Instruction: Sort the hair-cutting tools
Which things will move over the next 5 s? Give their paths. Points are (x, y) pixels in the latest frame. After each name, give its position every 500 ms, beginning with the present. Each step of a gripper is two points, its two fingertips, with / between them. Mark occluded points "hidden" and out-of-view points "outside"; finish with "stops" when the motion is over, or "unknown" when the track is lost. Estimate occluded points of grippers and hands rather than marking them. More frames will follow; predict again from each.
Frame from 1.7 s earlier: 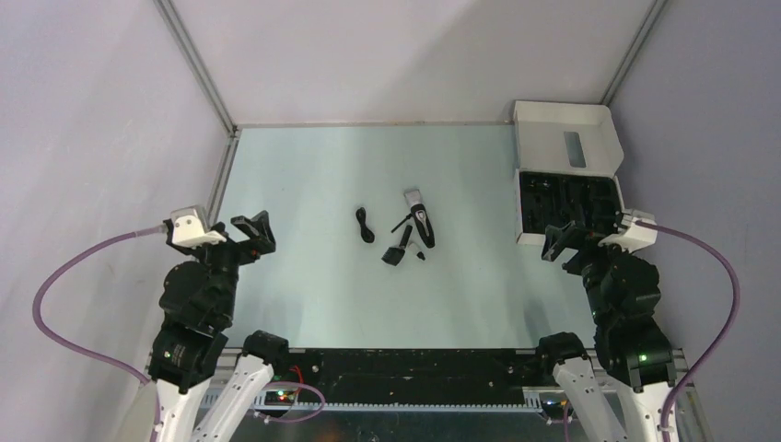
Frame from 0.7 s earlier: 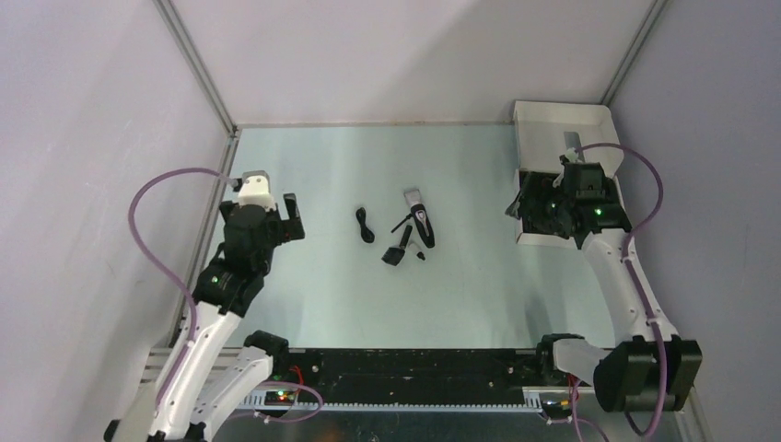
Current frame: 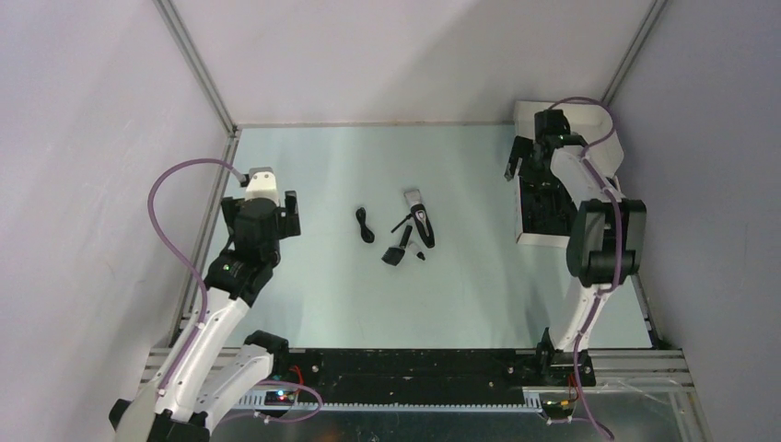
white box with black tray: (567, 173) (557, 178) (533, 187) (508, 193) (500, 194) stops
black and silver hair clipper: (420, 217) (420, 217) (420, 217) (420, 217) (420, 217) (420, 217) (420, 217) (420, 217) (433, 195) (487, 197) (523, 209)
robot's left gripper: (244, 215)/(284, 211) (243, 215)/(283, 210) (240, 215)/(281, 209) (240, 214)/(281, 208) (240, 216)/(281, 210) (243, 218)/(283, 212) (245, 220)/(284, 214) (249, 219)/(288, 215) (258, 202)/(298, 197) (246, 169)/(287, 161) (243, 174)/(285, 167)
robot's right gripper: (511, 179)/(540, 187) (509, 193)/(520, 195) (482, 208)/(484, 208) (453, 218)/(456, 218) (446, 216)/(467, 215) (419, 214)/(445, 209) (414, 222)/(433, 218) (418, 226)/(430, 223) (422, 204)/(435, 201) (504, 205)/(518, 207) (520, 216)/(534, 217)

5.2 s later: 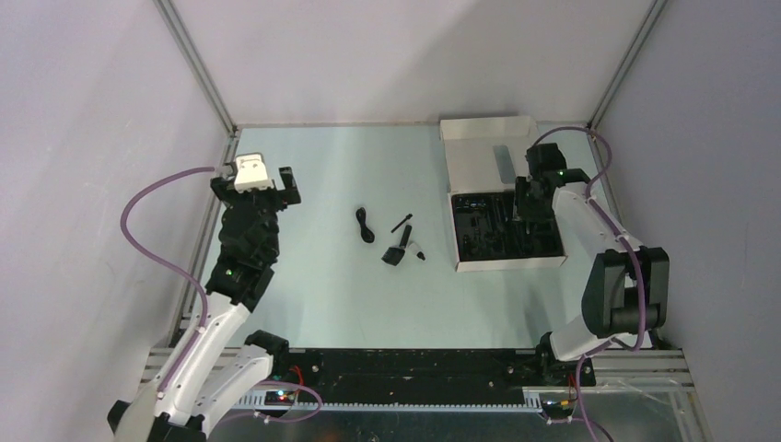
robot's right gripper: (519, 220)/(533, 222) (514, 227)/(528, 227) (514, 230)/(527, 230) (513, 228)/(531, 228) (521, 230)/(531, 231) (523, 231)/(527, 231) (521, 245)/(524, 245) (494, 222)/(516, 223) (437, 231)/(456, 224) (423, 251)/(438, 243) (419, 257)/(431, 251)

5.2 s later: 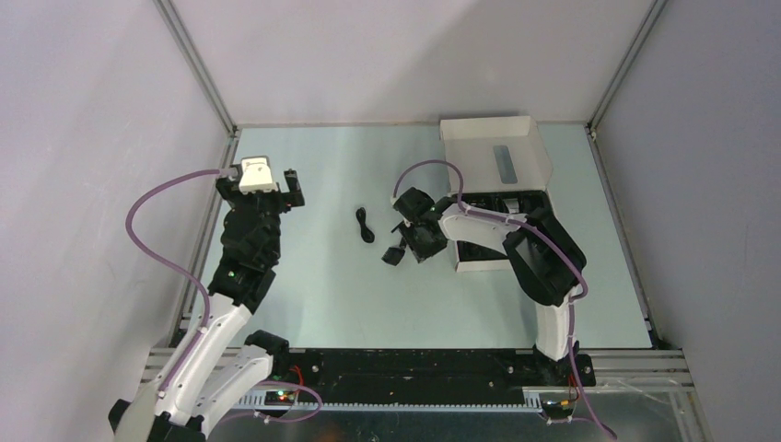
small clear oil bottle with black cap: hidden hidden hidden (417, 227) (412, 223) (410, 221) (407, 219) (395, 206) (384, 192) stops
robot's left gripper: (246, 173)/(289, 169) (251, 172)/(293, 169) (280, 172)/(319, 174) (334, 188)/(363, 187) (385, 208)/(401, 207) (396, 209)/(406, 208) (400, 209)/(404, 208) (389, 206)/(392, 204) (376, 185)/(377, 182) stops
robot's right gripper: (421, 259)/(430, 254) (423, 258)/(426, 256) (429, 251)/(432, 249) (421, 236)/(424, 234) (413, 232)/(416, 230) (410, 230)/(412, 227) (409, 229)/(412, 227) (403, 221)/(424, 209) (436, 170)/(447, 180) (435, 152)/(435, 169) (436, 150)/(434, 163)

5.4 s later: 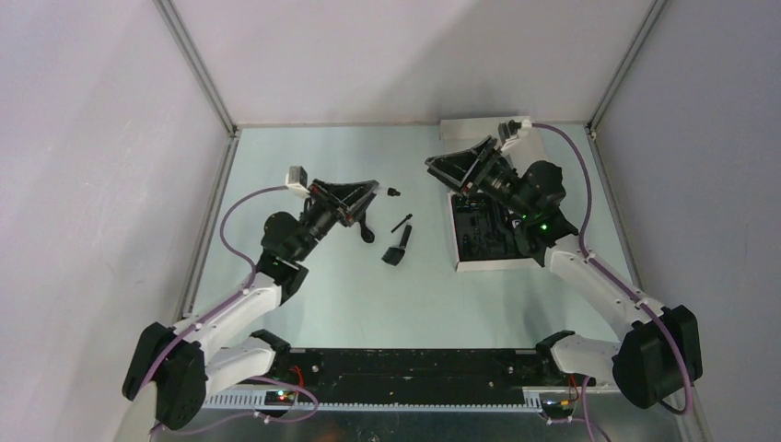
small clear oil bottle with black cap: (386, 190) (382, 188) (382, 186) (384, 188) (386, 188) (387, 190) (424, 202) (466, 224) (473, 239) (470, 243) (469, 245)
robot's left gripper: (378, 185)/(376, 181) (375, 184)/(372, 180) (376, 183)/(373, 179) (379, 185)/(376, 181) (381, 186)/(377, 182) (382, 189)/(377, 182) (378, 203)/(365, 182) (331, 203)/(348, 182) (278, 173)/(316, 170) (266, 174)/(306, 173) (264, 170)/(304, 169)
robot's right gripper: (427, 160)/(429, 167) (405, 179)/(409, 181) (399, 185)/(403, 185) (395, 188)/(399, 187) (397, 187)/(398, 187) (399, 188)/(399, 188) (438, 193)/(438, 193) (475, 221)/(475, 221) (478, 234)/(478, 234) (473, 238)/(473, 238) (457, 240)/(475, 237)

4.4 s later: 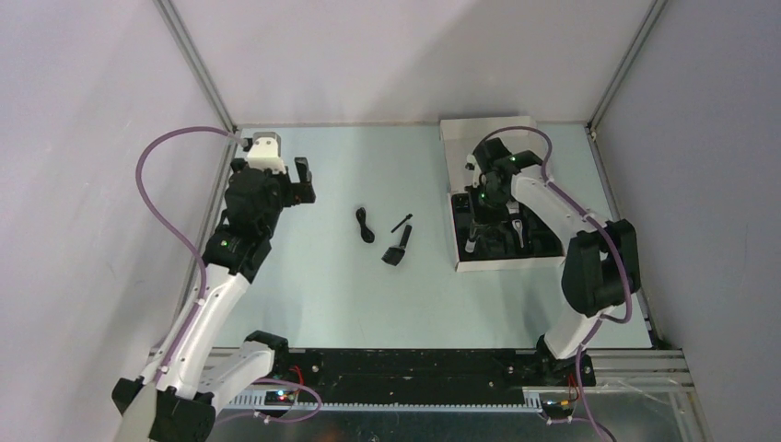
robot's right gripper: (474, 235)/(474, 235) (464, 239)/(472, 238) (453, 230)/(485, 226) (452, 226)/(484, 225) (438, 235)/(468, 235) (436, 238)/(467, 238) (438, 237)/(468, 237) (438, 236)/(469, 236) (439, 245)/(470, 246) (442, 246)/(473, 246) (436, 237)/(467, 238)

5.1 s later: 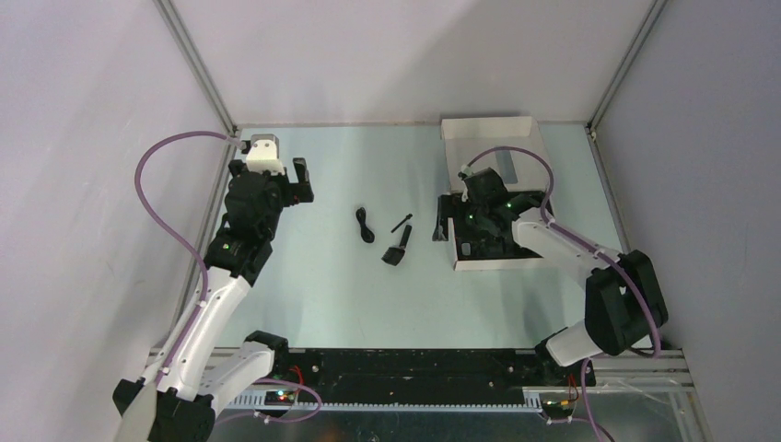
narrow black comb attachment: (405, 237) (405, 237) (405, 237) (405, 237) (405, 237) (405, 237) (405, 237) (406, 237) (415, 238) (443, 217) (488, 199)
robot's right gripper: (435, 238)/(466, 238) (434, 240)/(465, 241) (436, 239)/(465, 243) (438, 230)/(466, 233) (415, 220)/(447, 218) (400, 224)/(426, 223) (403, 229)/(416, 230) (407, 232)/(412, 233) (416, 236)/(417, 236) (443, 207)/(445, 207) (494, 192)/(496, 192)

